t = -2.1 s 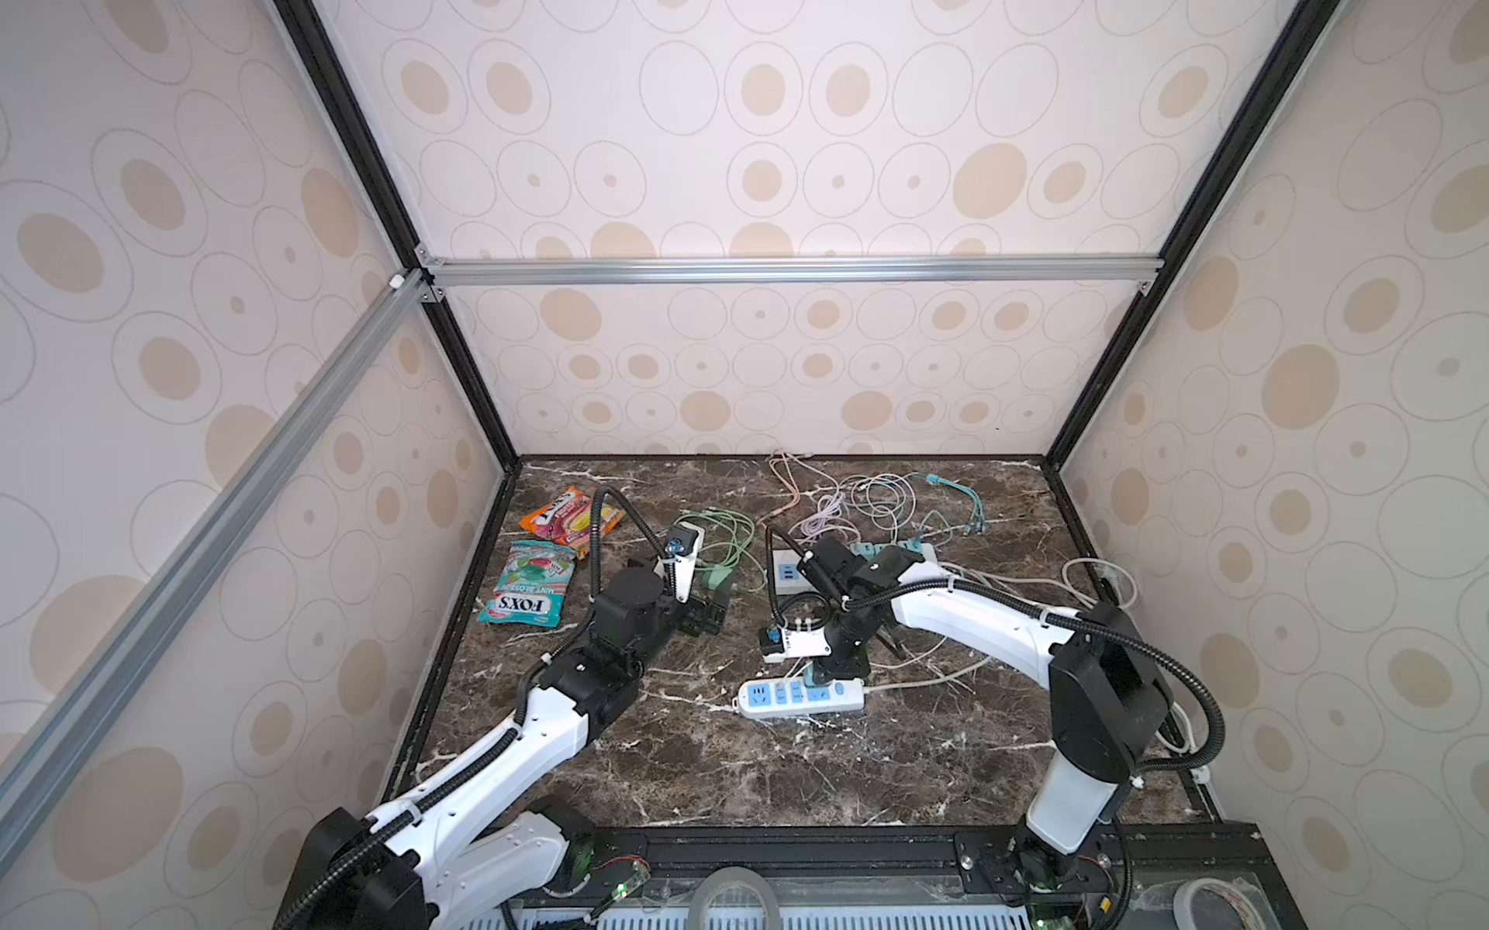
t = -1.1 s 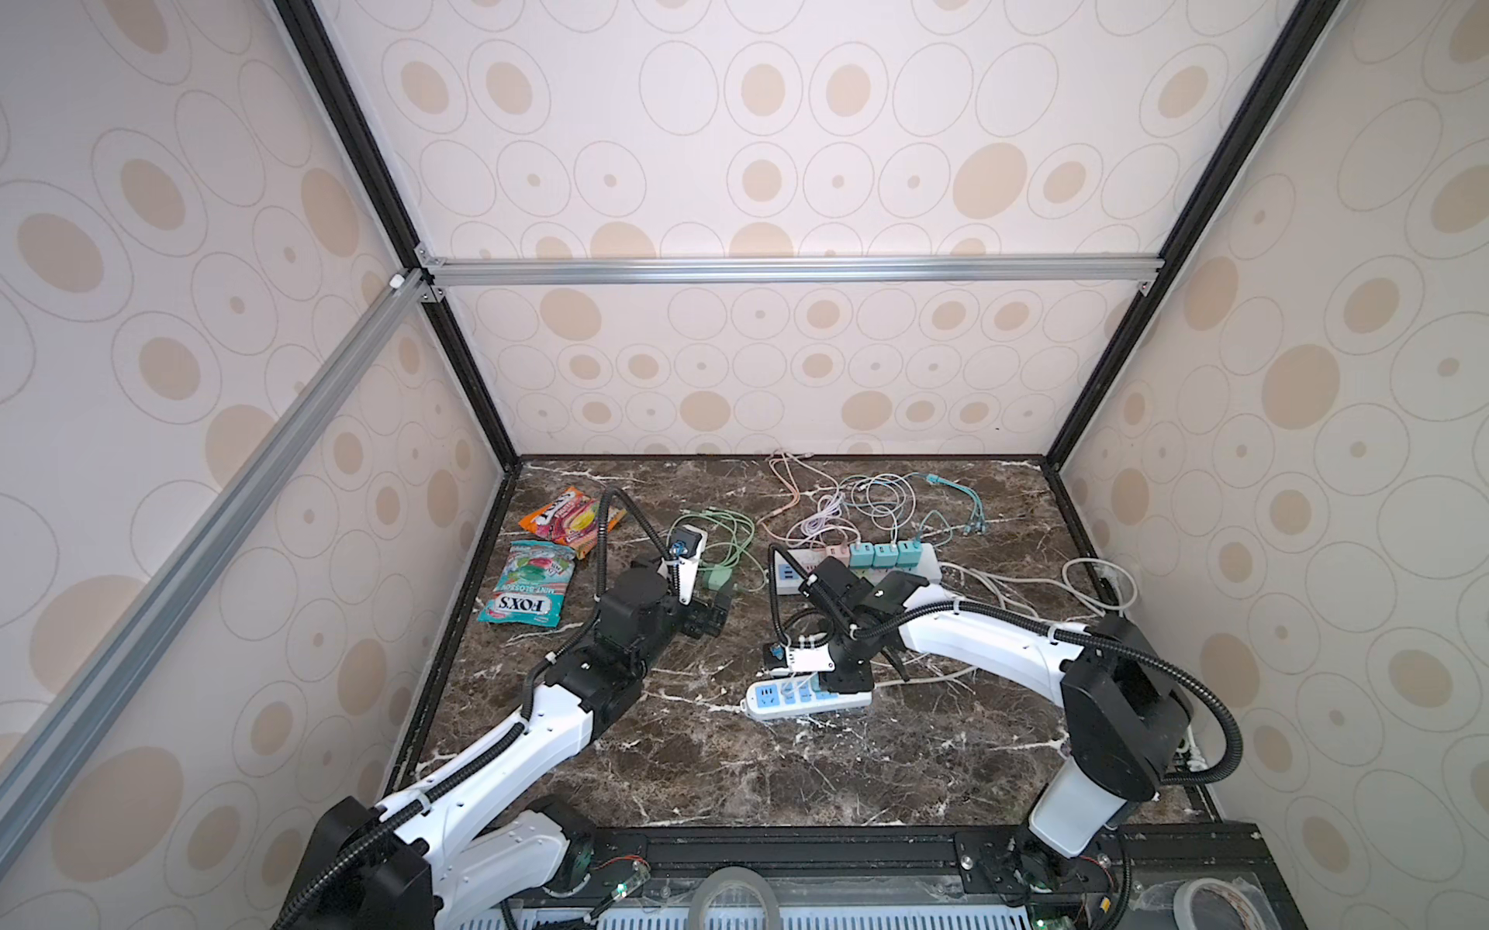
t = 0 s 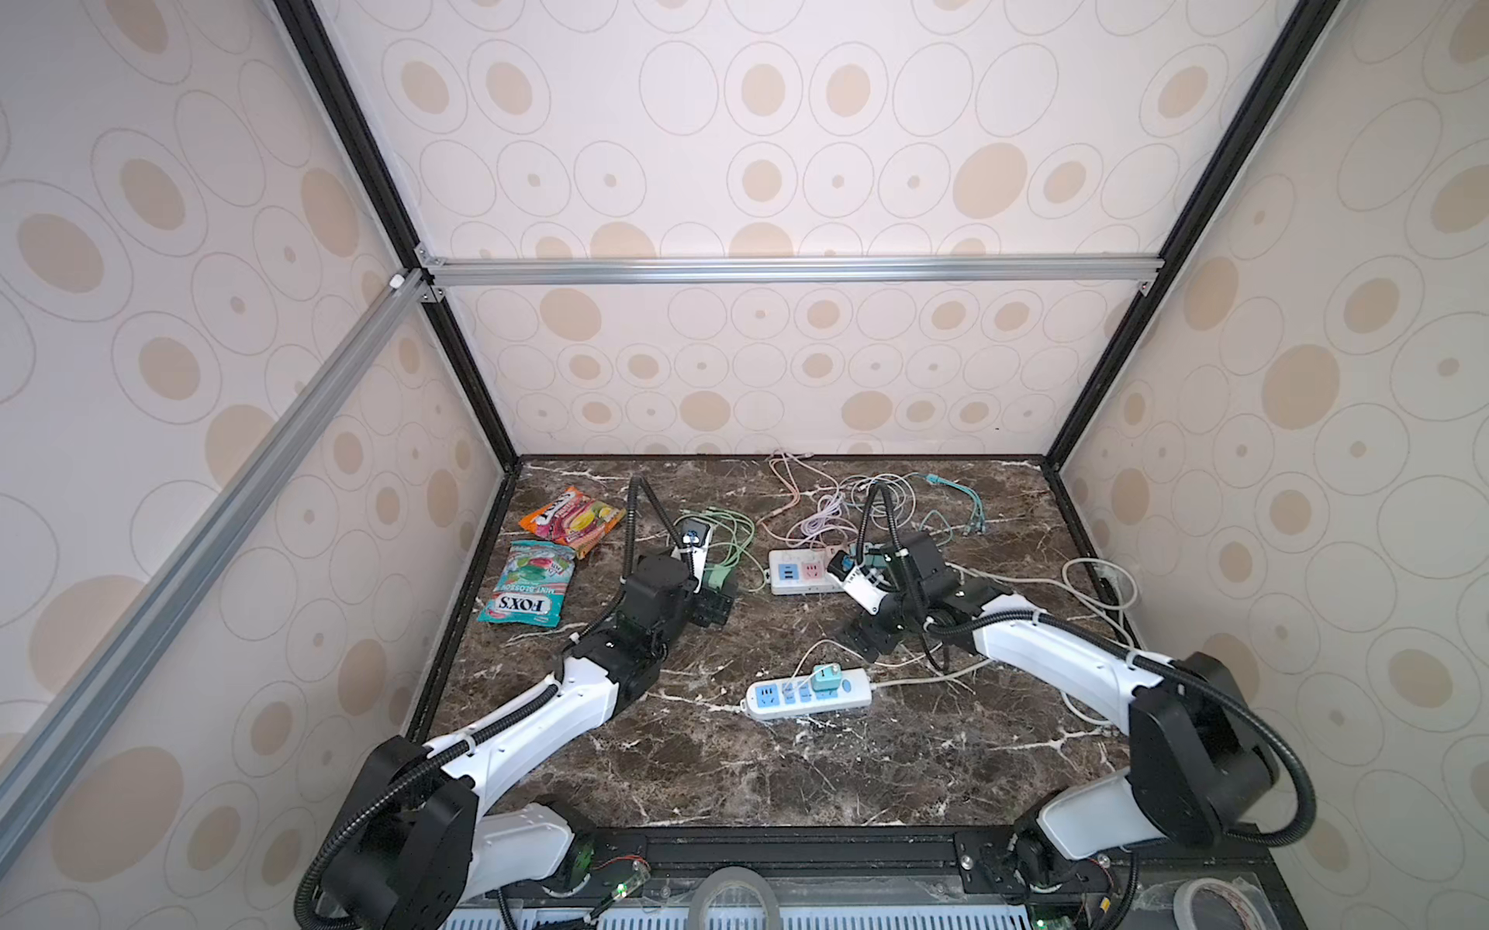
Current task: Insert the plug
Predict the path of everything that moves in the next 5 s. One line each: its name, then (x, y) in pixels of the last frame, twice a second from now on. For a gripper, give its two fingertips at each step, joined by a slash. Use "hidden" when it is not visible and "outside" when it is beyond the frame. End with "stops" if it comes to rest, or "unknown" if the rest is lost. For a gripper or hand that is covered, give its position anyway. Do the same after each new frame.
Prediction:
light green charger plug: (719, 574) (719, 574) hidden hidden (720, 588) (717, 620) (714, 639) hidden hidden hidden hidden
robot's left gripper: (672, 550)/(729, 570) (665, 548)/(724, 561) (665, 555)/(720, 565) (701, 566)/(751, 578) (717, 553)/(764, 565) (706, 603)/(755, 609) (685, 619)/(734, 625) (692, 637)/(735, 648) (699, 630)/(740, 644) (712, 641)/(751, 657) (716, 655)/(747, 673)
robot's right gripper: (837, 634)/(865, 595) (827, 664)/(834, 627) (838, 616)/(838, 615) (930, 577)/(932, 576) (965, 613)/(984, 616) (947, 588)/(1007, 597) (920, 576)/(979, 579) (913, 573)/(971, 573) stops

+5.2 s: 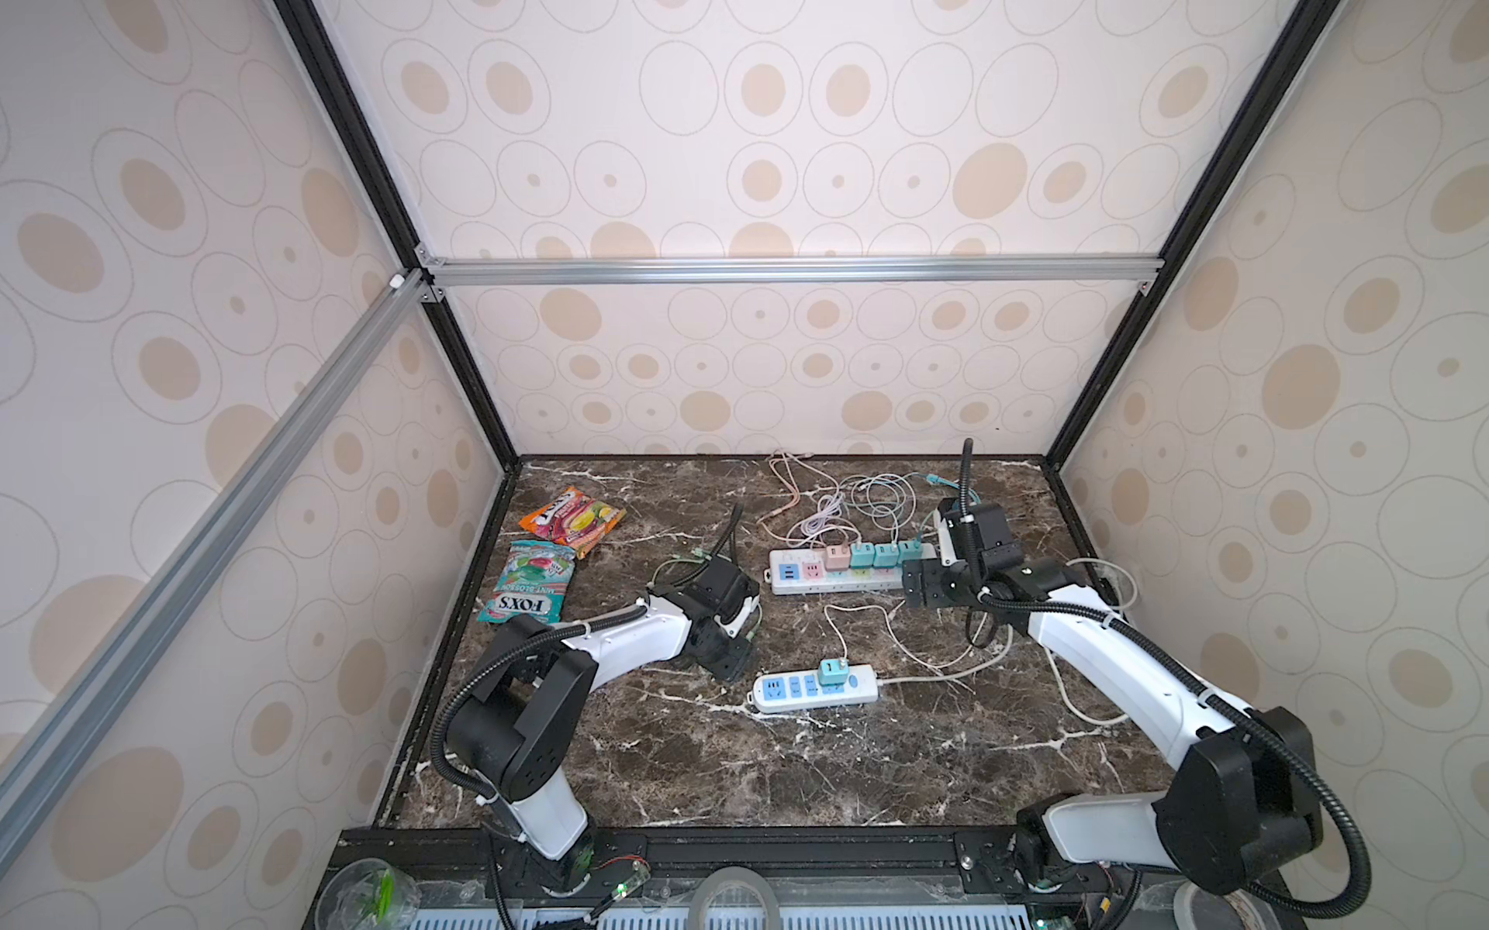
light green charger plug: hidden hidden hidden hidden (749, 602) (748, 594) (747, 583) (754, 577) (771, 581) stops
robot's left gripper: (714, 650)/(743, 668) (720, 653)/(746, 670) (722, 653)/(742, 666) (720, 646)/(740, 659) (726, 613)/(747, 627) (733, 585)/(754, 600) (728, 574)/(749, 592) (737, 576)/(756, 595) (747, 582)/(763, 606) (749, 584)/(763, 608) (723, 552)/(765, 601)
robot's right gripper: (907, 577)/(966, 573) (906, 578)/(965, 573) (905, 579)/(963, 574) (900, 578)/(958, 573) (868, 563)/(920, 562) (820, 563)/(863, 560) (797, 571)/(837, 562) (757, 582)/(794, 568) (755, 583)/(768, 575) stops

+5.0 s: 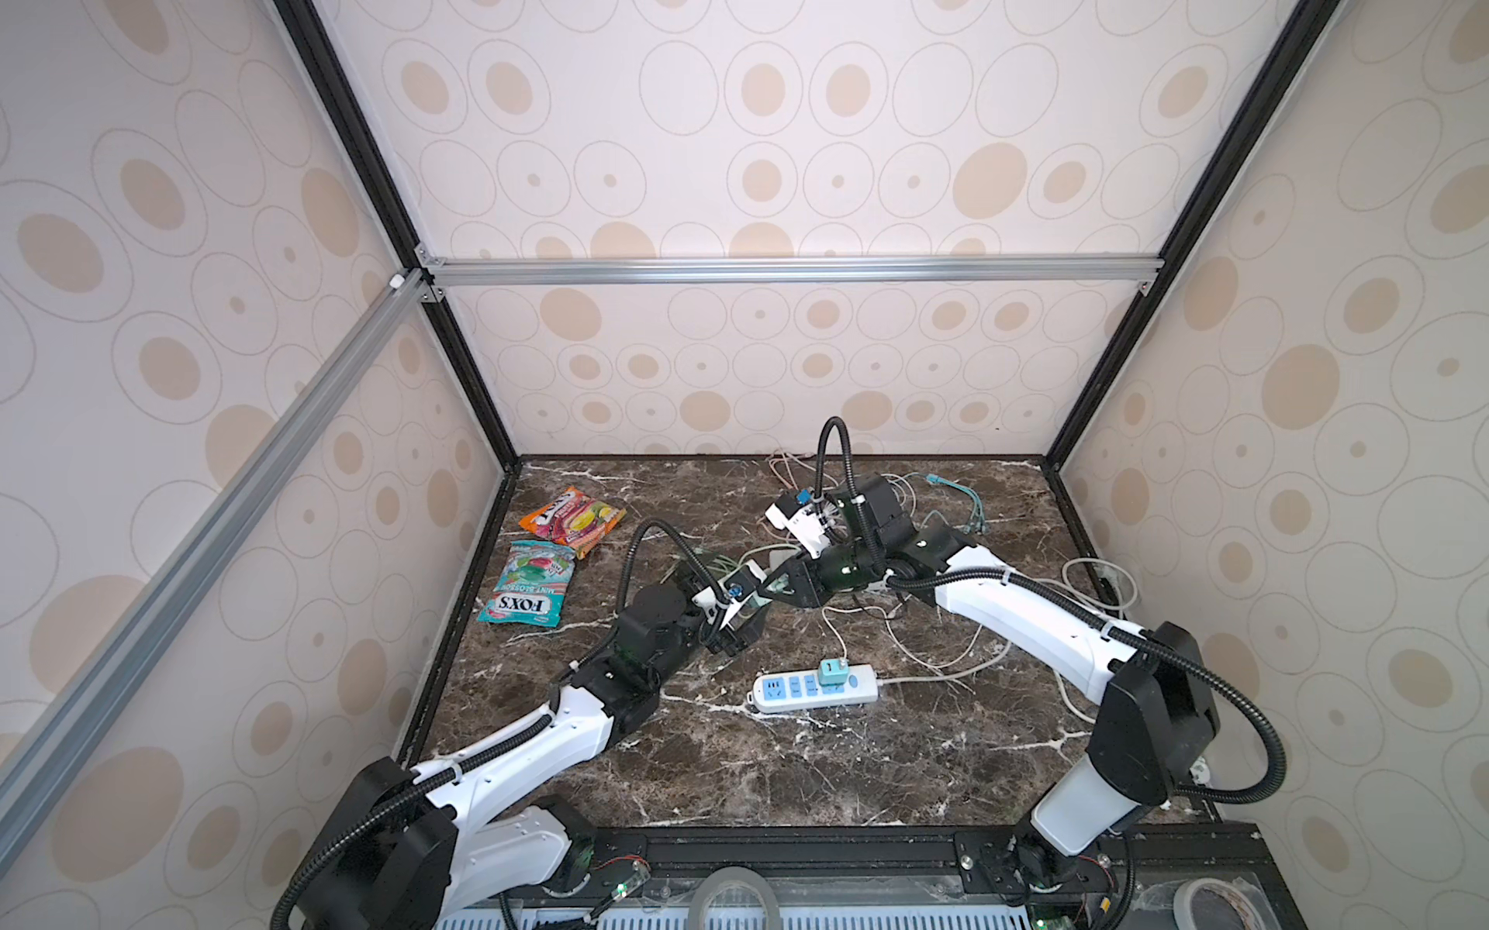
robot's left gripper: (723, 552)/(765, 601) (635, 573)/(692, 578) (646, 625)/(676, 610) (666, 625)/(688, 614) (662, 610)/(687, 595) (675, 616)/(699, 603) (677, 601)/(703, 586) (684, 604)/(704, 595) (643, 577)/(646, 576) (576, 463)/(579, 463) (574, 444)/(576, 445)
robot's right gripper: (759, 588)/(766, 582) (775, 569)/(784, 561) (777, 569)/(786, 560) (778, 568)/(787, 560) (779, 572)/(788, 563) (784, 576)/(793, 567) (784, 575)/(793, 566) (787, 576)/(795, 567) (795, 564)/(804, 554) (797, 561)/(806, 551) (787, 579)/(796, 569)

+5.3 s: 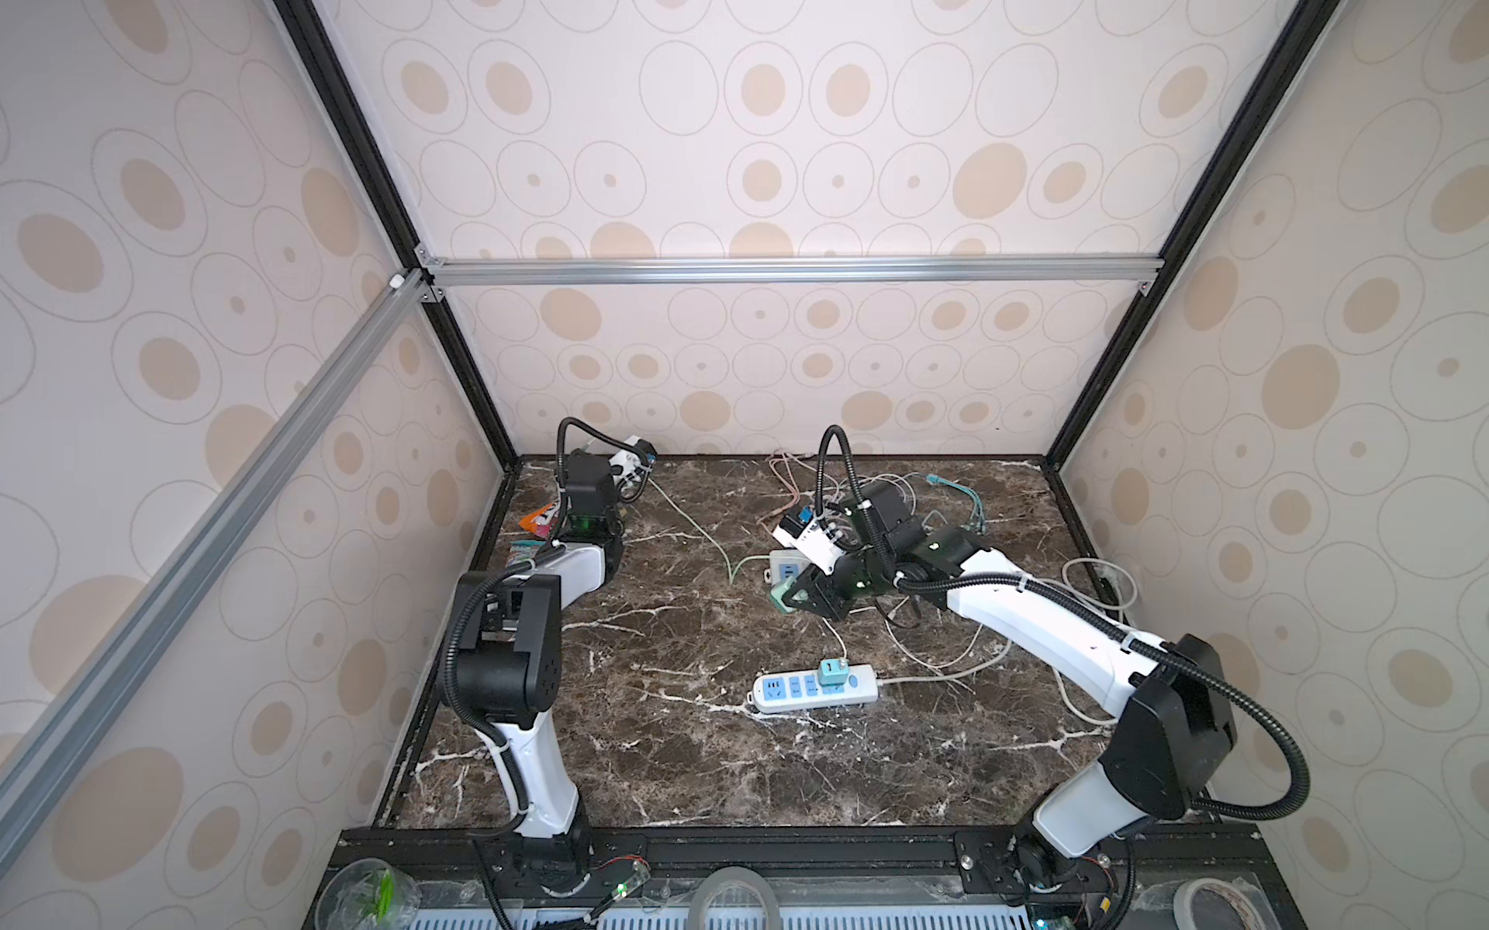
light green charger plug: (786, 595) (788, 605) (787, 614) (779, 644) (775, 663) (779, 669) hidden hidden (777, 675) stops
robot's left gripper: (577, 450)/(580, 454) (601, 451)/(629, 496) (618, 466)/(653, 512) (601, 504)/(655, 500) (666, 616)/(715, 599) (731, 654)/(777, 648) (744, 664)/(758, 662) (677, 630)/(679, 630) (655, 631)/(657, 630) stops
robot's right gripper: (785, 597)/(792, 586) (786, 604)/(792, 593) (791, 616)/(795, 603) (775, 656)/(774, 642) (783, 667)/(779, 652) (784, 673)/(779, 658) (781, 641)/(777, 624) (785, 676)/(780, 661) (777, 679)/(771, 665) stops

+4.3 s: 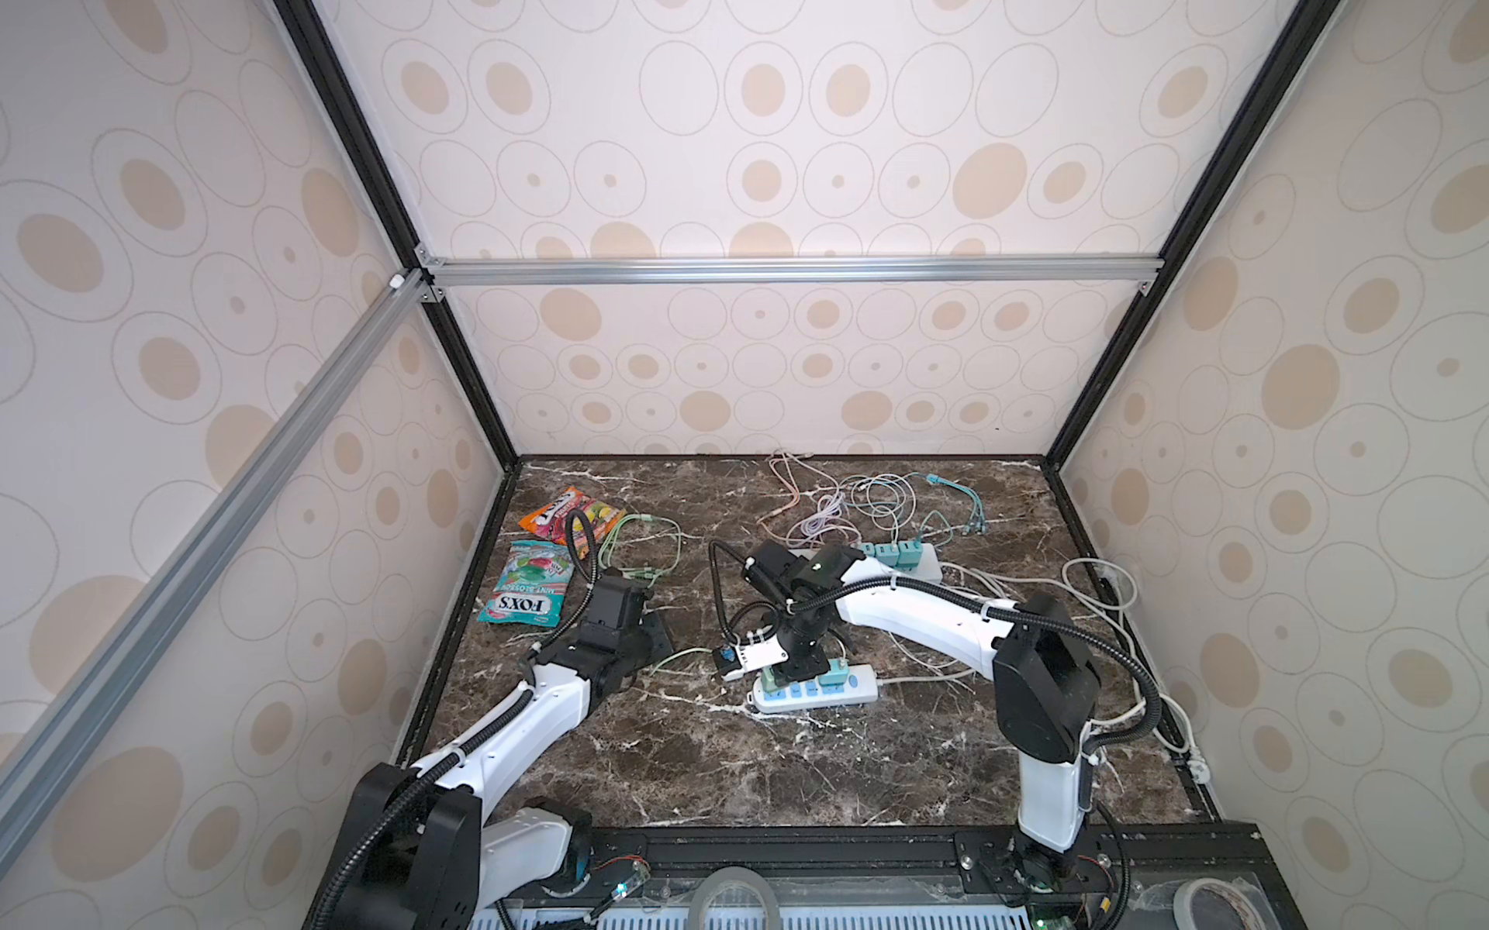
teal charger plug: (833, 672) (833, 672) (832, 670) (830, 667) (828, 667) (834, 655) (847, 623) stops
light green charger plug: (775, 677) (772, 674) (774, 674) (775, 674) (775, 674) (780, 661) (793, 628) stops
small white power strip with blue sockets: (817, 688) (817, 688) (815, 686) (814, 684) (814, 684) (819, 671) (831, 639) stops
robot's left gripper: (657, 635)/(659, 634) (659, 637)/(661, 636) (660, 637)/(661, 636) (660, 638)/(662, 638) (660, 641)/(662, 641) (664, 622)/(666, 622) (673, 583)/(675, 583) (675, 579)/(676, 578) (675, 569)/(676, 568) (657, 538)/(664, 537) (639, 520)/(667, 519)
robot's right gripper: (775, 679)/(770, 665) (772, 676)/(767, 662) (771, 676)/(767, 662) (771, 677)/(768, 663) (773, 680)/(770, 666) (776, 670)/(774, 655) (790, 629)/(789, 615) (795, 647)/(791, 613) (815, 633)/(820, 572) (852, 552)/(902, 507) (884, 527)/(946, 498)

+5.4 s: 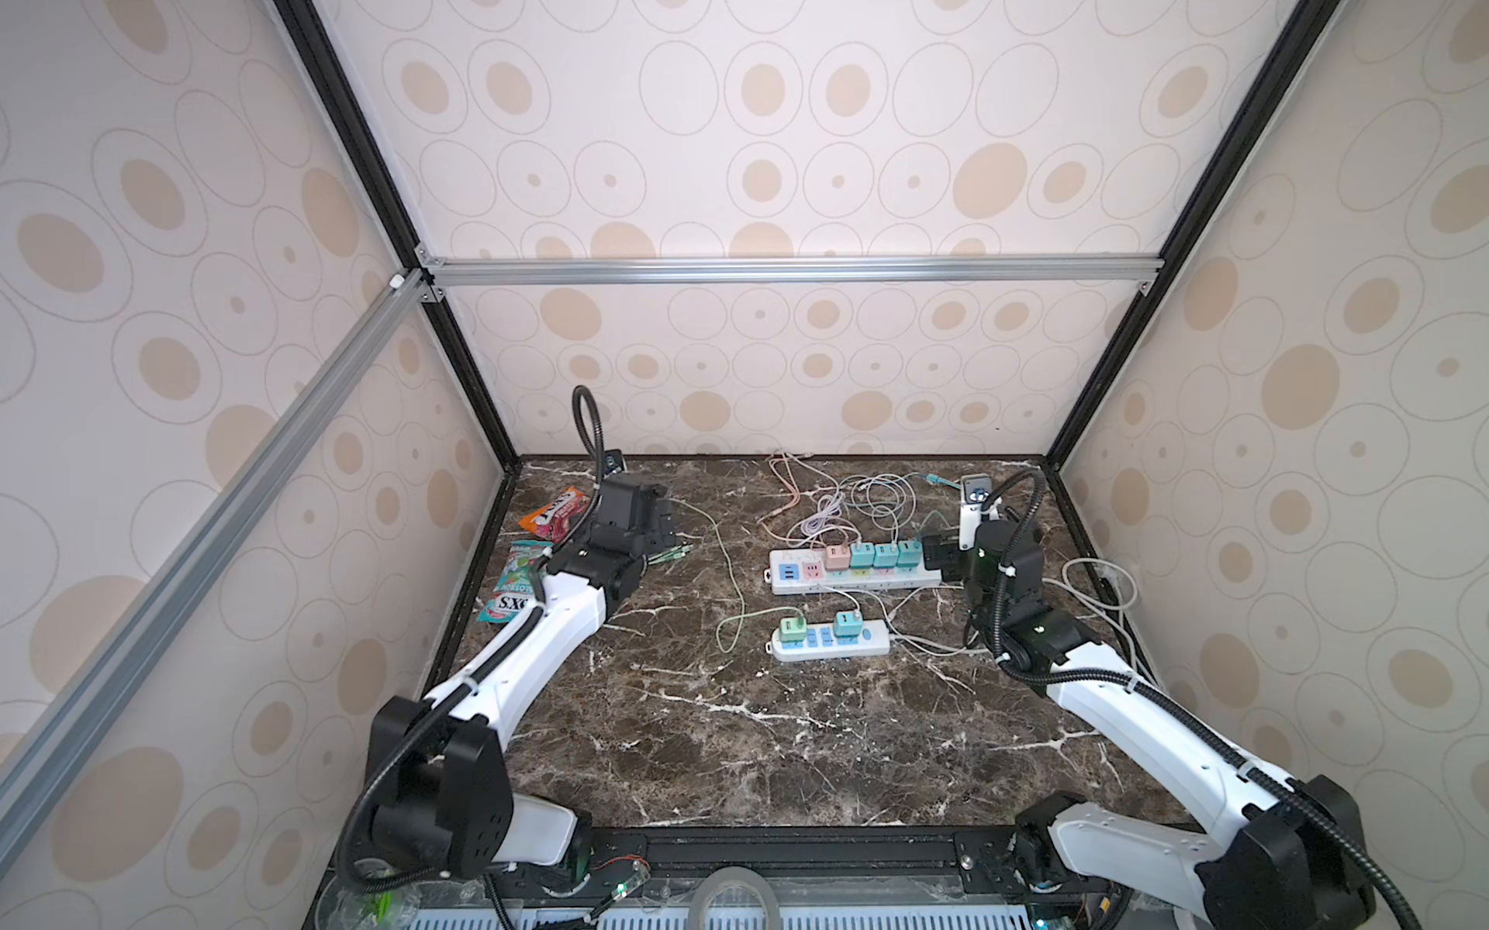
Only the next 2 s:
robot's left gripper: (593, 521)/(653, 510) (512, 607)/(575, 578) (489, 638)/(549, 603) (539, 600)/(600, 587) (545, 590)/(605, 580)
robot's right gripper: (942, 518)/(1012, 514) (1003, 562)/(1068, 578) (965, 583)/(1023, 590) (950, 580)/(1007, 582) (950, 580)/(1007, 582)

